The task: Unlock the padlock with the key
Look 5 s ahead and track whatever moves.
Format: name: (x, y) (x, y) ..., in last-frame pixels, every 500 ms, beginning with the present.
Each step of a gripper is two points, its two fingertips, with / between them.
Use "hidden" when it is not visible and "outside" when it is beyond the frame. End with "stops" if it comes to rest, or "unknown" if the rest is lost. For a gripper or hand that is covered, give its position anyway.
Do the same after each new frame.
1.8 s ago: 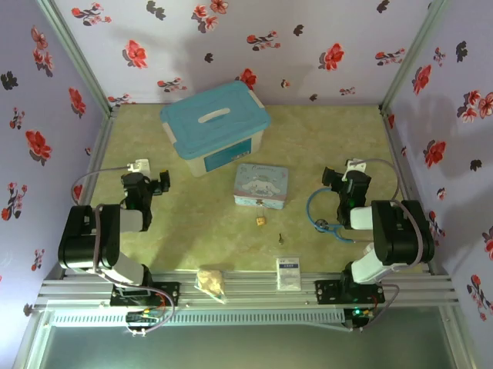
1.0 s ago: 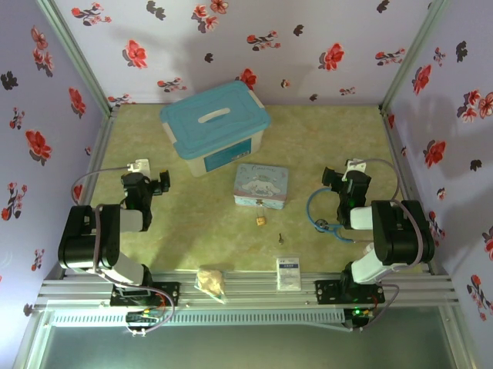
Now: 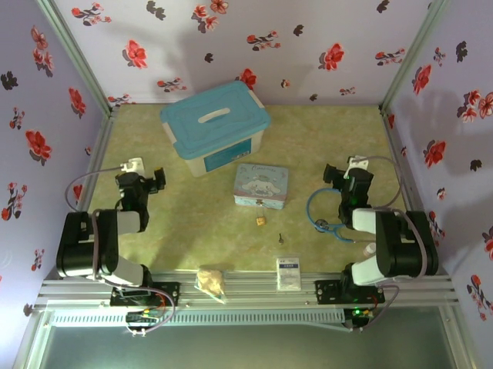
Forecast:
robot's left gripper: (129, 173)/(156, 169) (126, 162)/(148, 149) (178, 174)/(197, 166) (215, 197)/(236, 196) (222, 204)/(242, 202) (224, 206)/(244, 205) (224, 206)/(245, 203) (226, 205)/(246, 203) (246, 201)/(260, 199) (259, 201)/(263, 200) (261, 201)/(261, 201)
robot's right gripper: (334, 166)/(360, 171) (334, 154)/(359, 164) (294, 196)/(317, 198) (276, 233)/(291, 231) (275, 238)/(287, 237) (279, 240)/(286, 240) (280, 241)/(283, 240) (283, 236)/(284, 236) (272, 215)/(273, 215) (267, 209)/(268, 209) (266, 209)/(266, 209)

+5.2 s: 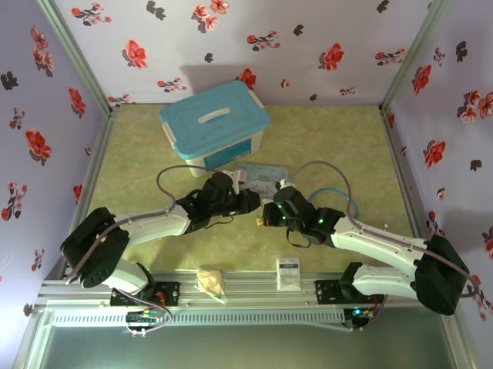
small metal key: hidden hidden (253, 181) (253, 180) (255, 179) (261, 185) (268, 190) (276, 199) (283, 208) (287, 211) (287, 213)
robot's left gripper: (262, 201)/(263, 201) (260, 196)/(260, 196) (255, 175)/(255, 175) (254, 172)/(254, 172) (254, 172)/(254, 172) (254, 173)/(254, 173) (238, 181)/(255, 178) (248, 217)/(264, 216) (257, 216)/(269, 215) (268, 209)/(275, 208) (268, 212)/(274, 211)
robot's right gripper: (266, 209)/(266, 209) (255, 208)/(276, 210) (257, 181)/(264, 185) (257, 180)/(259, 182) (259, 178)/(259, 179) (259, 180)/(259, 180) (267, 185)/(267, 185) (280, 202)/(280, 202) (287, 208)/(287, 208) (290, 211)/(291, 211) (291, 214)/(291, 214)

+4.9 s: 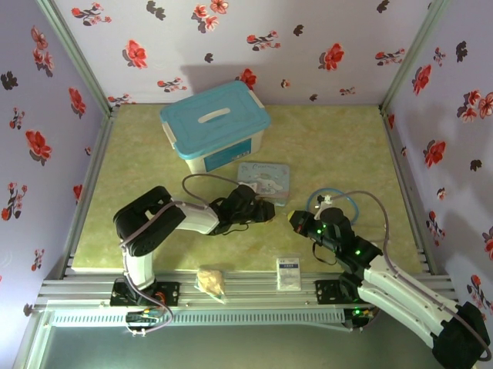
small metal key: (287, 213) (288, 214) (288, 215) (285, 218) (283, 222) (284, 220) (283, 219) (280, 216) (278, 212) (279, 210) (278, 207)
brass padlock: (267, 217) hidden hidden hidden (270, 205) (270, 206) (268, 209) (268, 208) (268, 204) (267, 200) (267, 197)
light blue cartoon tin box: (263, 184) (263, 184) (263, 183) (262, 181) (261, 179) (261, 179) (262, 182) (262, 181) (260, 177) (257, 173) (257, 171)
robot's left gripper: (267, 212)/(274, 211) (267, 216)/(276, 215) (268, 217)/(273, 217) (272, 217)/(274, 217) (271, 210)/(273, 210) (271, 208)/(272, 208) (268, 212)/(270, 211) (269, 210)/(271, 209) (268, 206)/(269, 205) (268, 200)/(269, 199) (268, 199)/(269, 197)
robot's right gripper: (291, 214)/(291, 214) (292, 214)/(292, 214) (292, 215)/(293, 215) (293, 227)/(293, 227) (286, 225)/(286, 225) (289, 218)/(289, 218) (287, 218)/(288, 218) (285, 217)/(285, 217) (282, 208)/(282, 209) (283, 211)/(283, 211) (281, 203)/(281, 204)

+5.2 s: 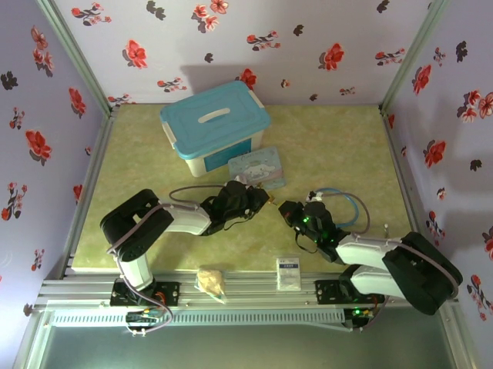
small metal key: (277, 205) (278, 202) (279, 198) (280, 198) (281, 198) (281, 198) (280, 198) stops
robot's right gripper: (281, 204)/(281, 205) (281, 200)/(281, 201) (283, 197)/(284, 198) (284, 196)/(284, 196) (286, 196)/(286, 197) (287, 199)/(287, 199) (284, 198)/(284, 198) stops

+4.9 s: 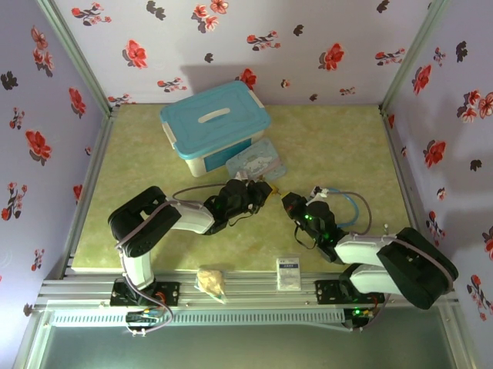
small metal key: (280, 194) (280, 193) (278, 196) (274, 198) (271, 196) (277, 201) (279, 205) (283, 211) (277, 208) (269, 208) (265, 210)
brass padlock: (270, 188) (270, 187) (269, 189) (264, 191) (265, 187) (272, 191) (270, 196) (262, 201) stops
light blue cartoon tin box: (256, 163) (255, 163) (256, 165) (254, 167) (254, 165) (265, 169) (267, 174) (263, 174) stops
robot's left gripper: (273, 190)/(274, 188) (272, 190)/(273, 189) (271, 190)/(272, 188) (267, 193)/(268, 192) (266, 190)/(267, 189) (276, 190)/(277, 189) (272, 198)/(273, 197) (263, 202)/(264, 202) (256, 205)/(263, 202) (258, 187)/(264, 187) (268, 197)/(272, 198)
robot's right gripper: (284, 194)/(284, 195) (283, 193)/(283, 193) (281, 194)/(281, 194) (275, 197)/(276, 197) (272, 197)/(272, 197) (273, 198)/(273, 199) (281, 203)/(282, 203) (283, 211)/(284, 211) (279, 208)/(280, 208) (271, 208)/(271, 208) (266, 212)/(267, 211)

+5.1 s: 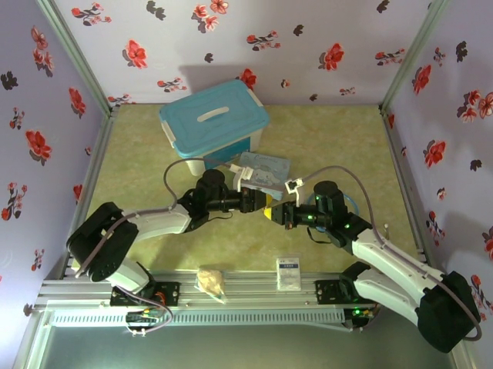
small metal key: (264, 211) (263, 211) (263, 211) (264, 208) (264, 206) (264, 199) (264, 184) (261, 175) stops
robot's left gripper: (269, 198)/(272, 198) (266, 196)/(270, 196) (266, 195)/(268, 195) (267, 198)/(269, 198) (269, 201)/(269, 201) (265, 189)/(265, 189) (260, 170)/(260, 170) stops
robot's right gripper: (266, 211)/(267, 211) (266, 211)/(266, 210) (266, 211)/(266, 211) (266, 209)/(267, 209) (266, 207)/(267, 206) (269, 198)/(274, 197) (267, 185)/(269, 186) (262, 175)/(262, 175) stops

